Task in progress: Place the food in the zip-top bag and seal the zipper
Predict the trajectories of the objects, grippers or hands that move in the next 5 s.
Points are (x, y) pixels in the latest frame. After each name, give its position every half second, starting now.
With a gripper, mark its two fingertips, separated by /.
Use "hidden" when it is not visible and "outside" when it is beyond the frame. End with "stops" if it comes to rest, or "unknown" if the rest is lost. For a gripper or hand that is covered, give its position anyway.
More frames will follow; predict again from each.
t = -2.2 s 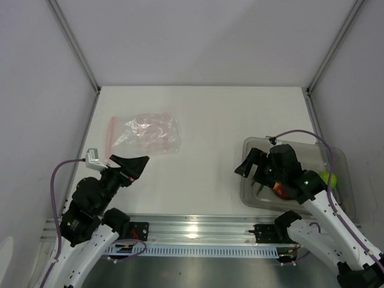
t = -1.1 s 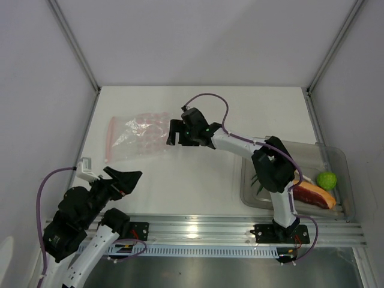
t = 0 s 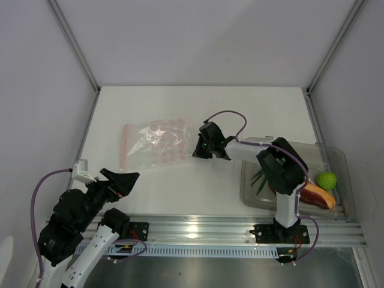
clear zip-top bag with pink dots: (157, 144) (168, 145) (179, 147) (184, 146) (186, 146) (192, 145) (198, 144) (199, 150) (199, 158) (203, 161) (206, 160)
robot's left gripper: (124, 178)/(137, 172) (128, 177)/(142, 167) (133, 160)/(146, 146) (140, 153)/(150, 141) (149, 144)/(156, 136) (157, 142)/(159, 138) (163, 139)/(163, 139) (181, 145)/(181, 145) (185, 164)/(185, 164) (188, 167)/(188, 167) (190, 170)/(190, 170)
robot's right gripper: (194, 155)/(194, 155) (215, 150)/(231, 150) (217, 149)/(234, 148) (233, 159)/(249, 157) (235, 164)/(251, 161) (235, 164)/(251, 161) (234, 164)/(250, 162) (224, 171)/(239, 169) (200, 178)/(215, 171) (188, 178)/(202, 170) (190, 179)/(201, 173)

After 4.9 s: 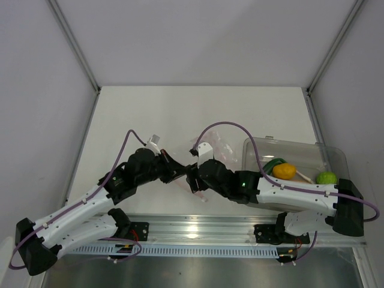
clear zip-top bag with pink dots: (205, 162) (209, 156) (210, 154) (208, 154) (208, 154) (211, 149) (211, 148) (212, 146) (216, 142) (215, 144) (209, 152)
robot's left gripper: (190, 170)/(190, 170) (191, 171)/(191, 171) (180, 171)/(183, 169) (158, 178)/(161, 176) (156, 180)/(159, 178) (155, 181)/(159, 179) (155, 181)/(159, 179) (155, 182)/(159, 180) (154, 183)/(158, 181) (154, 184)/(159, 182) (162, 187)/(171, 183)
robot's right gripper: (187, 179)/(200, 172) (199, 175)/(199, 175) (198, 174)/(204, 171) (195, 184)/(205, 177) (193, 185)/(203, 175) (201, 177)/(205, 172) (199, 176)/(205, 170) (201, 170)/(207, 164) (206, 163)/(207, 162) (207, 160)/(207, 160) (199, 160)/(199, 160)

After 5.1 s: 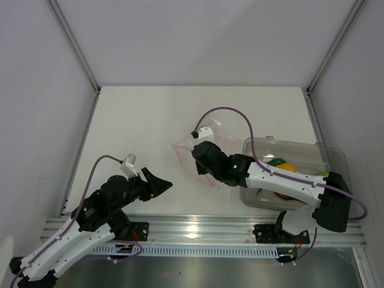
clear zip-top bag with pink dots: (208, 153) (202, 161) (194, 163) (187, 165) (182, 166) (189, 166) (185, 171) (181, 176) (177, 181) (181, 182) (182, 181)
green onion: (279, 173) (279, 173) (279, 173) (279, 173) (279, 173) (279, 173) (279, 173) (279, 173) (279, 173) (276, 173) (272, 169)
robot's left gripper: (162, 187)/(171, 183) (168, 183)/(177, 180) (172, 181)/(180, 179) (171, 169)/(171, 169) (172, 168)/(172, 168) (185, 166)/(185, 166) (154, 149)/(154, 149) (158, 161)/(158, 161) (183, 172)/(183, 172) (188, 173)/(188, 173) (189, 173)/(189, 173)
robot's right gripper: (198, 161)/(198, 161) (193, 169)/(193, 169) (189, 170)/(189, 170) (198, 167)/(198, 167) (198, 171)/(199, 171) (208, 168)/(220, 168) (240, 155)/(258, 160) (253, 167)/(270, 178) (255, 169)/(271, 180) (255, 165)/(269, 175) (260, 166)/(260, 166)

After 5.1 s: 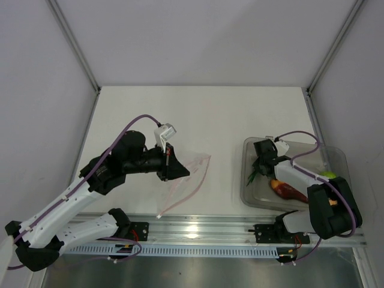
clear zip-top bag with pink dots: (182, 181) (183, 181) (184, 180) (185, 180) (188, 177) (193, 174) (195, 173) (195, 173) (194, 168) (194, 159) (199, 154)
green onion: (271, 169) (261, 161) (246, 156) (241, 169) (236, 182) (221, 187) (213, 182) (212, 171) (211, 158) (208, 146) (211, 142)
robot's left gripper: (189, 173)/(189, 173) (190, 172)/(190, 172) (191, 171)/(191, 171) (192, 171)/(192, 171) (197, 166)/(197, 166) (200, 164)/(200, 164) (197, 159)/(197, 159) (198, 160)/(198, 160) (193, 151)/(193, 151) (191, 145)/(191, 145) (193, 140)/(193, 140)
robot's right gripper: (259, 167)/(259, 167) (260, 159)/(260, 159) (242, 160)/(242, 160) (238, 175)/(238, 175) (237, 191)/(237, 191) (219, 195)/(219, 195) (209, 185)/(209, 185) (211, 160)/(205, 171) (219, 151)/(216, 158) (211, 158)/(211, 158) (208, 149)/(208, 149)

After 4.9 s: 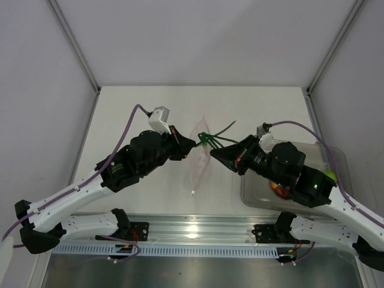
clear zip-top bag with pink dots: (199, 155) (200, 151) (203, 152) (199, 157) (196, 164) (192, 168) (191, 171) (191, 172) (192, 173) (193, 174) (194, 175)
green onion: (211, 142) (209, 144) (206, 142) (200, 153) (202, 155) (199, 160) (199, 164) (199, 165) (200, 166) (201, 167) (203, 169)
orange and dark red meat slab: (303, 193) (303, 193) (303, 193) (303, 193) (303, 193) (303, 193) (303, 193) (303, 193) (302, 189) (299, 179) (296, 172)
clear plastic bin: (296, 178) (296, 178) (296, 178) (296, 178) (296, 178) (296, 178) (296, 178) (296, 177) (296, 176) (294, 170) (293, 170)
robot's left gripper: (194, 142)/(194, 142) (191, 138)/(191, 138) (197, 136)/(197, 136) (197, 135)/(197, 135) (193, 141)/(193, 141) (193, 146)/(193, 146) (193, 151)/(193, 151) (192, 153)/(192, 153) (193, 154)/(193, 154) (195, 154)/(195, 154) (197, 156)/(197, 156)
robot's right gripper: (211, 151)/(211, 152) (216, 155)/(216, 155) (204, 144)/(208, 149) (206, 135)/(215, 143) (260, 135)/(279, 146) (281, 159)/(295, 179) (283, 173)/(291, 195) (285, 181)/(292, 202) (283, 182)/(291, 201) (285, 183)/(285, 184) (285, 177)/(285, 178)

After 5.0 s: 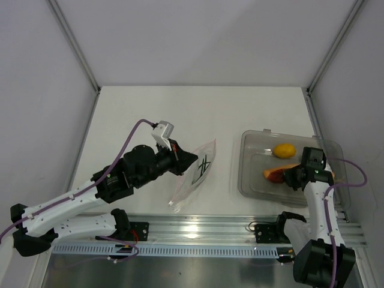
clear zip-top bag with pink dots: (194, 175) (194, 175) (195, 178) (195, 182) (194, 185) (194, 186) (200, 192) (200, 187) (200, 187) (200, 187) (196, 188)
green onion: (203, 169) (203, 169) (205, 171) (205, 178) (207, 179) (206, 180) (205, 186) (209, 183) (207, 184) (206, 184) (203, 184)
orange and dark red meat slab: (297, 174) (283, 153) (260, 128) (224, 137) (211, 144) (210, 147) (209, 155) (209, 176) (209, 188) (208, 190) (205, 192)
robot's left gripper: (197, 156)/(197, 156) (198, 156)/(198, 156) (203, 158)/(203, 158) (207, 163)/(207, 163) (208, 166)/(208, 166) (207, 166)/(207, 166) (208, 166)/(208, 166) (208, 165)/(208, 165) (207, 166)/(207, 166) (206, 167)/(206, 167) (200, 168)/(200, 168)
robot's right gripper: (284, 179)/(284, 179) (276, 163)/(276, 163) (253, 141)/(253, 141) (219, 155)/(219, 155) (212, 160)/(212, 160) (210, 165)/(214, 156) (212, 167)/(217, 155) (214, 168)/(221, 155) (228, 156)/(241, 145) (262, 138)/(284, 140) (269, 139)/(289, 149)

